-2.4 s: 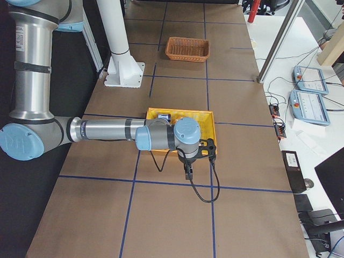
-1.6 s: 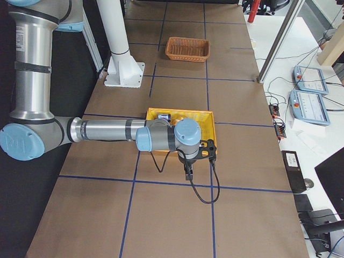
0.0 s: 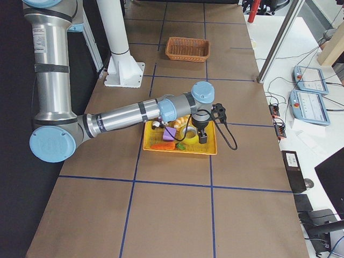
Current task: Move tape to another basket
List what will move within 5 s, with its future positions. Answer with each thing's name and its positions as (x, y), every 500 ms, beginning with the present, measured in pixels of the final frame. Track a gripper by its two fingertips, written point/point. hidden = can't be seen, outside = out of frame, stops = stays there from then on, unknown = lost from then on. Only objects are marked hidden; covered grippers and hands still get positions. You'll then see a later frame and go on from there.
yellow tape roll: (189, 135) (189, 135) (189, 135) (189, 135) (189, 135) (189, 135) (190, 133) (197, 121) (205, 108) (204, 90) (197, 66)
robot's left gripper: outside outside outside outside outside outside outside outside outside (199, 2)/(197, 5) (197, 18)/(197, 19)
robot's right gripper: (196, 126)/(201, 142) (198, 128)/(201, 143) (194, 130)/(197, 143) (190, 133)/(193, 147) (189, 135)/(192, 148) (190, 135)/(192, 148) (191, 140)/(191, 143) (196, 137)/(196, 140) (204, 118)/(204, 121) (204, 91)/(204, 94) (195, 73)/(194, 76)

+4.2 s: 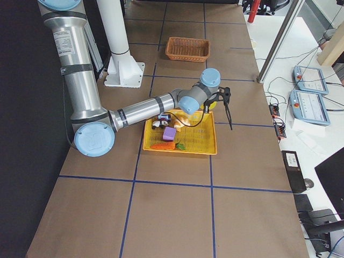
yellow tape roll: (208, 103) (201, 79) (192, 58) (181, 44) (171, 35) (163, 30) (159, 29) (156, 29) stops
robot's left gripper: outside (199, 9)/(197, 12) (193, 24)/(195, 24) (186, 28)/(190, 24) (178, 27)/(183, 18) (170, 18)/(178, 7) (162, 22)/(171, 11) (159, 25)/(169, 15) (157, 27)/(167, 16) stops
robot's right gripper: (207, 104)/(206, 107) (201, 82)/(200, 85) (188, 66)/(187, 69) (178, 51)/(177, 53) (171, 41)/(170, 44) (162, 36)/(161, 39) (158, 35)/(157, 38) (155, 34)/(154, 37) stops

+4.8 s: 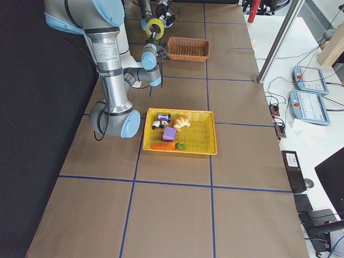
yellow tape roll: (155, 29) (155, 29) (154, 28) (154, 28) (160, 26) (166, 24) (173, 29) (180, 34) (185, 39) (187, 42) (187, 45)
robot's left gripper: (157, 28)/(166, 18) (156, 28)/(165, 19) (156, 28)/(164, 20) (158, 26)/(161, 23) (160, 23)/(162, 21) (170, 21)/(171, 19) (180, 27)/(182, 25) (184, 36)/(185, 35) (187, 42)/(187, 42) (189, 46)/(189, 47) (187, 50)/(187, 51)
robot's right gripper: (154, 34)/(153, 37) (154, 33)/(153, 36) (154, 32)/(153, 36) (155, 30)/(152, 41) (156, 30)/(153, 42) (158, 30)/(154, 43) (168, 35)/(165, 49) (183, 49)/(180, 63) (194, 69)/(192, 82) (201, 86)/(202, 98) (204, 96)/(207, 108)

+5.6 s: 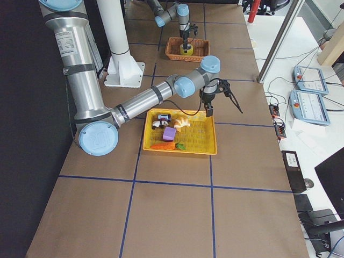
robot's left gripper: (187, 48)/(186, 52) (189, 36)/(187, 43) (196, 18)/(194, 24) (200, 7)/(198, 11) (202, 1)/(200, 5) (199, 0)/(198, 4) outside/(197, 0) stops
robot's right gripper: (204, 103)/(208, 116) (203, 112)/(207, 125) (198, 129)/(203, 143) (187, 147)/(189, 164) (182, 160)/(183, 179) (181, 161)/(182, 181) stops

